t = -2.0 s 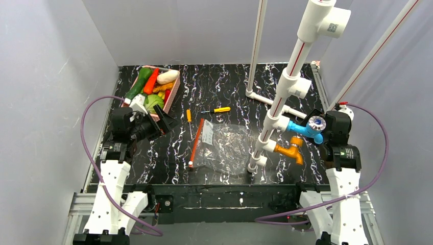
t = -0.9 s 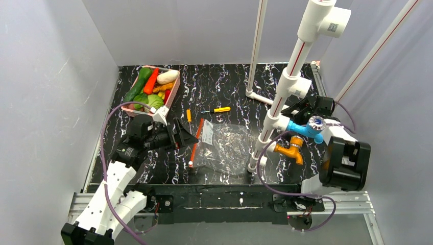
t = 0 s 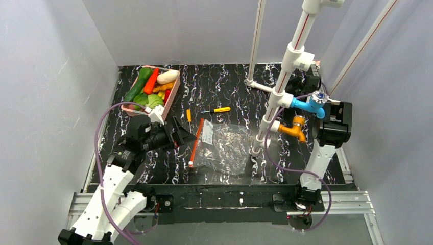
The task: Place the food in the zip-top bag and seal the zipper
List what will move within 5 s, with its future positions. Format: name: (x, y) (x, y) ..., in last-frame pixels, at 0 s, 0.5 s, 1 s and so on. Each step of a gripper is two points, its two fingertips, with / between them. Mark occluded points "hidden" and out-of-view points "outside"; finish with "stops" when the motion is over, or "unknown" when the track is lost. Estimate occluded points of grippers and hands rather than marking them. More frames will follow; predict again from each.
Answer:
robot's left gripper: (183, 142)/(196, 139) (181, 144)/(194, 141) (180, 145)/(193, 142) (178, 144)/(192, 143) (176, 141)/(191, 140) (175, 142)/(191, 140) (175, 148)/(190, 144) (152, 147)/(169, 143) (136, 151)/(155, 145) (135, 155)/(154, 150) (148, 157)/(166, 151)
robot's right gripper: (277, 86)/(282, 101) (277, 73)/(282, 88) (280, 76)/(286, 91) (306, 95)/(314, 113) (312, 132)/(323, 152) (276, 157)/(292, 169) (253, 180)/(273, 177) (206, 152)/(227, 147) (197, 136)/(215, 136) (193, 144)/(210, 141) (205, 148)/(206, 148)

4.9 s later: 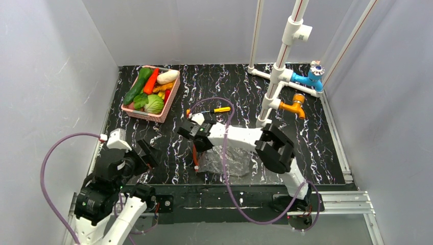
clear zip-top bag with orange zipper: (222, 149) (219, 146) (219, 149) (217, 147) (216, 149) (216, 150) (216, 150) (220, 147) (219, 138) (220, 134) (219, 133)
robot's left gripper: (145, 157)/(163, 151) (175, 158)/(188, 151) (189, 150)/(198, 143) (189, 149)/(196, 144) (195, 146)/(195, 146) (194, 146)/(194, 146) (193, 148)/(193, 148) (189, 155)/(189, 155) (181, 150)/(194, 146) (158, 138)/(176, 134) (149, 107)/(166, 101)
robot's right gripper: (203, 148)/(206, 147) (208, 144)/(208, 144) (209, 145)/(209, 145) (208, 144)/(208, 144) (200, 144)/(209, 138) (200, 147)/(208, 140) (205, 142)/(205, 142) (225, 127)/(225, 127) (220, 131)/(220, 131) (216, 127)/(216, 127) (214, 126)/(214, 126)

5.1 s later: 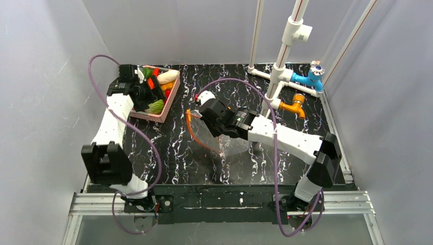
pink basket of toy vegetables: (152, 93) (152, 93) (152, 93) (152, 93) (152, 93) (152, 93) (152, 91) (152, 91) (151, 91) (148, 101) (145, 112)
orange ginger root: (163, 87) (163, 87) (163, 87) (163, 87) (163, 87) (163, 87) hidden hidden hidden hidden (156, 104)
robot's left gripper: (150, 106)/(166, 99) (153, 101)/(160, 91) (139, 78)/(150, 72) (145, 95)/(156, 92) (148, 85)/(161, 82) (155, 75)/(170, 73) (164, 74)/(179, 78) (162, 64)/(177, 69) (163, 68)/(175, 73) (161, 68)/(174, 72) (157, 81)/(169, 84)
robot's right gripper: (214, 126)/(214, 126) (218, 121)/(218, 121) (219, 120)/(219, 120) (221, 119)/(221, 119) (221, 119)/(221, 119) (221, 120)/(221, 120) (220, 121)/(220, 121) (221, 124)/(221, 124) stops

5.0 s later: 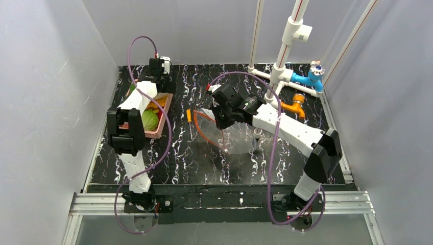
white radish with green leaves: hidden hidden hidden hidden (154, 95) hidden hidden hidden hidden (159, 89) (163, 101)
robot's left gripper: (156, 86)/(172, 89) (154, 86)/(170, 89) (156, 81)/(170, 85) (152, 82)/(167, 91) (153, 79)/(164, 91) (157, 87)/(164, 98) (157, 89)/(164, 99) (156, 82)/(162, 90) (158, 77)/(166, 83) (153, 81)/(163, 81) (157, 98)/(161, 94)

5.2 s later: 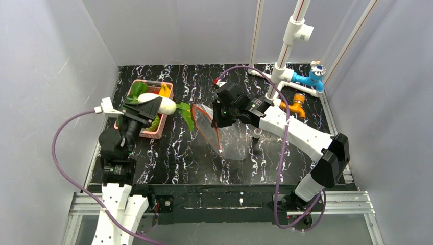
clear zip-top bag with orange zipper: (221, 132) (215, 130) (212, 128) (210, 127) (206, 127) (202, 128) (206, 129) (203, 126) (199, 126) (204, 128) (218, 130)
white radish with green leaves: (165, 106) (168, 106) (173, 107) (176, 108) (179, 112) (182, 116) (188, 124) (199, 129) (204, 132) (206, 136) (219, 141)
robot's left gripper: (156, 102)/(160, 99) (160, 102)/(162, 100) (160, 96)/(161, 95) (169, 106)/(171, 105) (171, 113)/(175, 110) (177, 113)/(181, 110) (180, 121)/(185, 117) (179, 125)/(188, 115) (170, 118)/(183, 113) (144, 118)/(164, 114) (150, 120)/(168, 114)
robot's right gripper: (213, 124)/(213, 124) (208, 119)/(208, 119) (206, 116)/(206, 116) (203, 116)/(203, 116) (201, 112)/(201, 112) (194, 115)/(194, 115) (192, 114)/(192, 114) (191, 112)/(191, 112) (195, 114)/(195, 114) (208, 120)/(208, 120) (219, 119)/(219, 119)

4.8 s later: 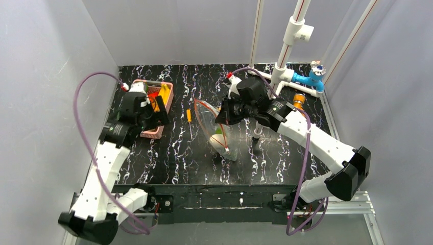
clear zip-top bag with orange zipper: (217, 131) (220, 130) (220, 130) (220, 130) (220, 130) (220, 130) (220, 130) (220, 129) (218, 126) (215, 122) (213, 122)
white radish with green leaves: (219, 141) (221, 141) (221, 141) (221, 141) (221, 140) (221, 140) (221, 140) (221, 139) (220, 137) (217, 133) (216, 131)
orange ginger root: (154, 107) (154, 107) (154, 107) (154, 107) (155, 106) (154, 107) (153, 110) (162, 101) (188, 102) (198, 116) (200, 116)
robot's left gripper: (146, 121)/(167, 117) (152, 122)/(162, 109) (155, 118)/(156, 107) (157, 113)/(156, 105) (158, 109)/(158, 105) (157, 106)/(157, 106) (158, 112)/(158, 112) (160, 109)/(160, 109) (193, 116)/(193, 115) (196, 126)/(196, 126) (199, 123)/(199, 123)
robot's right gripper: (216, 119)/(216, 119) (220, 120)/(220, 120) (220, 119)/(220, 119) (219, 119)/(219, 119) (218, 118)/(218, 118) (218, 118)/(218, 118) (218, 118)/(218, 118) (218, 118)/(218, 118) (215, 113)/(215, 113) (214, 110)/(214, 110) (212, 112)/(212, 112)

